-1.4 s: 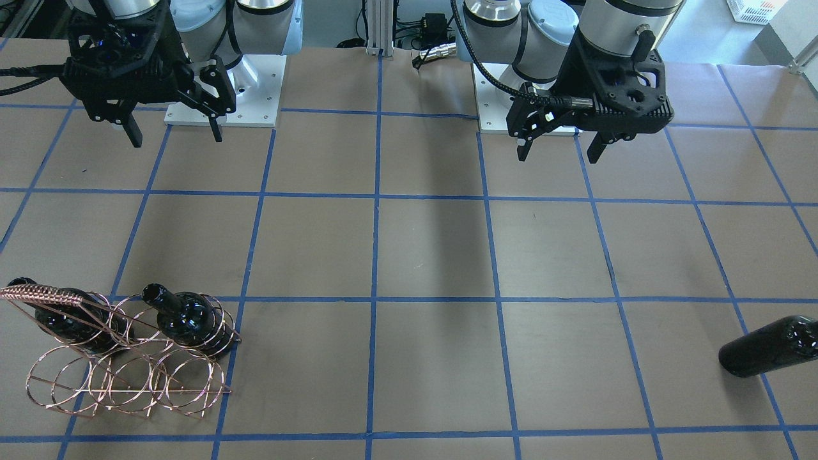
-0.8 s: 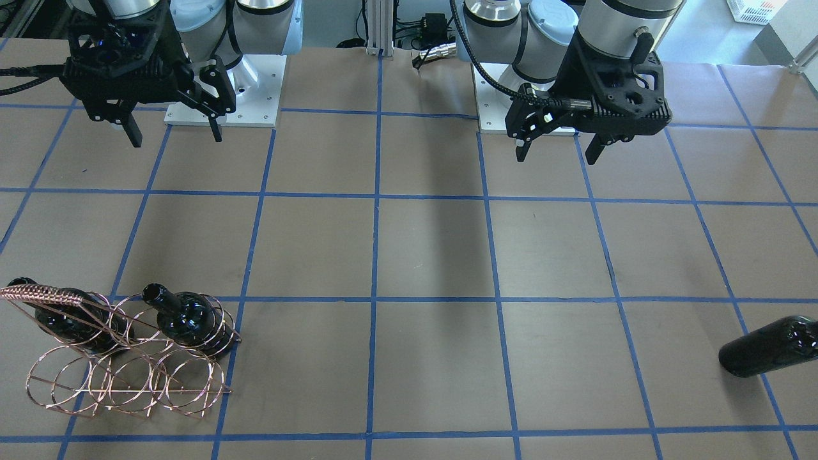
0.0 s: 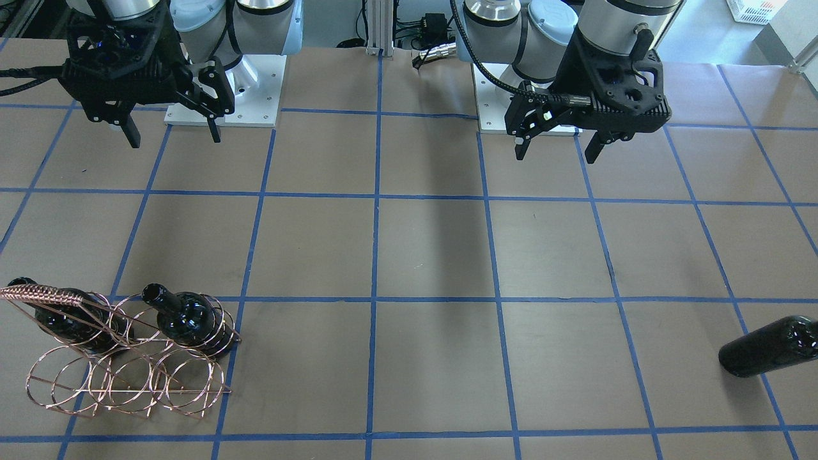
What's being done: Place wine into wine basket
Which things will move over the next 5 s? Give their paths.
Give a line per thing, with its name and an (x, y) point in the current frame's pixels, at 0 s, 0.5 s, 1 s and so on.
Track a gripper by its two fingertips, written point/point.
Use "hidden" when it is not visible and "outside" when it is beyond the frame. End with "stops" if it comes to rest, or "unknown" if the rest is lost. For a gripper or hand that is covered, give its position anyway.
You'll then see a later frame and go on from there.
robot's left gripper: (584, 159)/(521, 156) (602, 163)/(539, 162) (708, 176)/(649, 178) (798, 209)/(740, 215) outside/(788, 262) outside/(811, 288) outside outside outside/(816, 328) outside outside

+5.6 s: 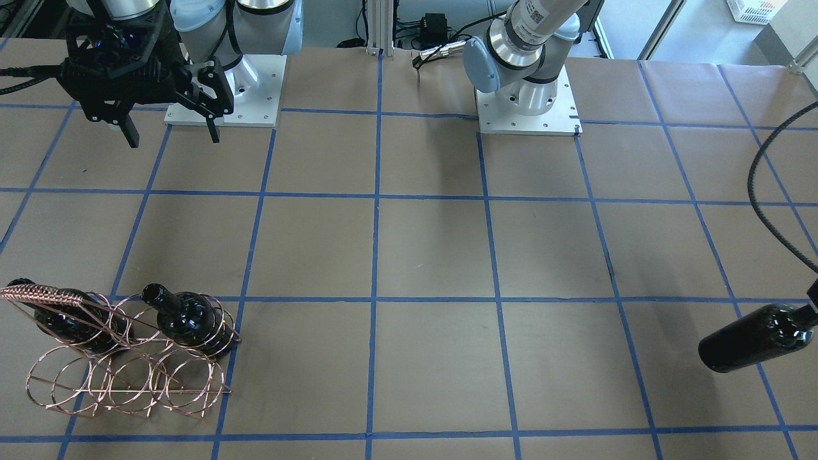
dark wine bottle: (758, 337) (673, 314) (589, 290) (504, 266) (483, 255) (467, 246) (454, 239) (444, 236) (440, 233) stops
robot's left gripper: outside/(806, 317) (737, 304)/(718, 307) (627, 275)/(608, 278) (536, 239)/(517, 241) (500, 220)/(482, 221) (486, 215)/(467, 216) (475, 214)/(457, 215) (465, 212)/(447, 212) (465, 212)/(446, 212) (484, 201)/(437, 201) (543, 173)/(480, 176)

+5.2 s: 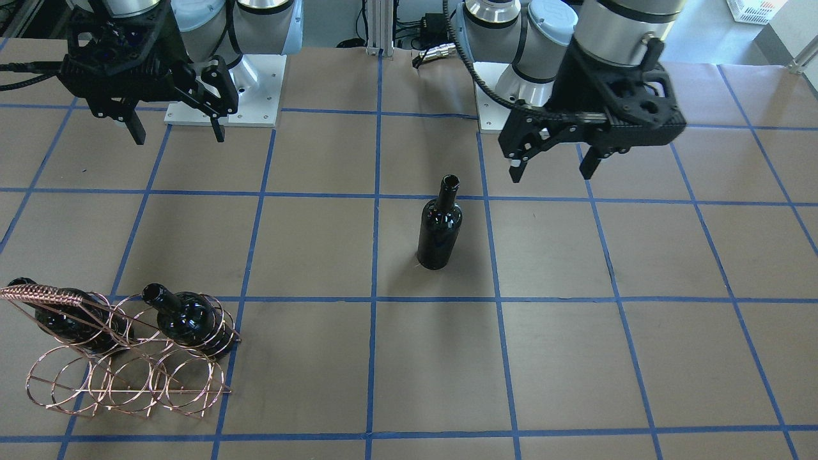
robot's left gripper: (582, 175)/(518, 178) (671, 176)/(608, 184) (667, 167)/(605, 175) (661, 167)/(599, 174) stops
robot's right gripper: (223, 138)/(149, 139) (319, 147)/(251, 148) (422, 157)/(362, 153) (473, 188)/(415, 183) (479, 202)/(425, 196) (473, 198)/(426, 195) (469, 193)/(446, 192) (460, 194)/(454, 194) (468, 195)/(437, 195) (469, 198)/(430, 198) (457, 203)/(436, 203)

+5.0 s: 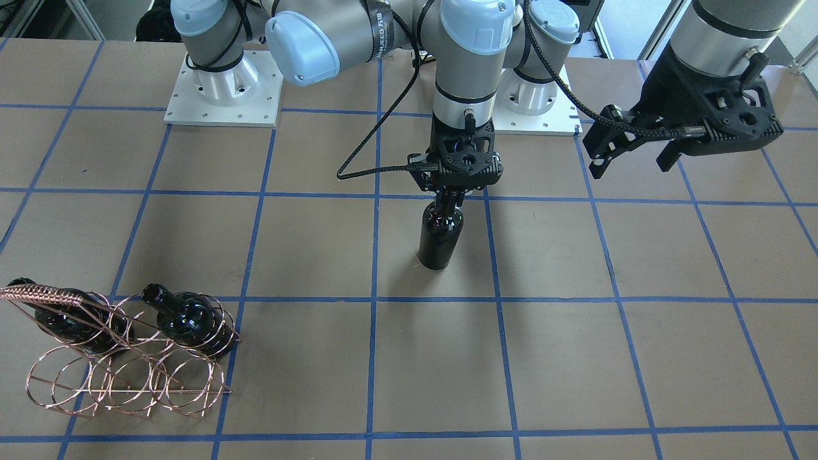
dark wine bottle: (440, 231) (424, 229) (370, 220) (237, 199) (167, 216) (129, 252) (99, 285) (109, 294) (119, 302) (125, 305) (130, 308)
robot's left gripper: (657, 167)/(596, 174) (657, 167)/(596, 174) (657, 167)/(596, 174) (657, 167)/(596, 174) (657, 167)/(596, 174) (658, 167)/(597, 174) (658, 168)/(597, 175) (657, 167)/(596, 174) (647, 164)/(585, 171) (634, 157)/(571, 161) (629, 151)/(565, 154)
robot's right gripper: (457, 203)/(436, 203) (454, 203)/(435, 203) (390, 192)/(369, 190) (240, 156)/(215, 154) (97, 149)/(69, 148) (52, 205)/(22, 205) (56, 249)/(27, 250) (68, 264)/(39, 266) (84, 269)/(56, 271) (103, 286)/(78, 289) (114, 286)/(83, 290)

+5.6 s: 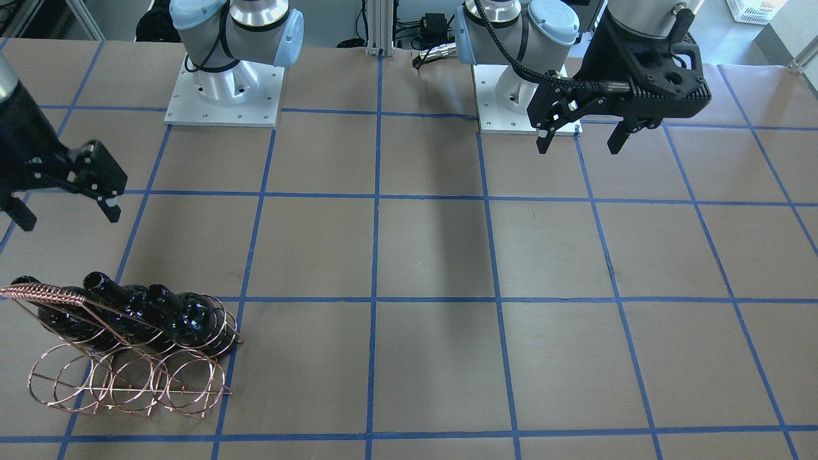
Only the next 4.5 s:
robot's right gripper: (113, 219)/(33, 225) (146, 108)/(71, 112) (209, 100)/(135, 96) (220, 118)/(146, 111) (183, 151)/(100, 138) (194, 137)/(117, 123) (159, 140)/(86, 123) (171, 139)/(99, 126) (192, 123)/(124, 114) (199, 115)/(127, 108)

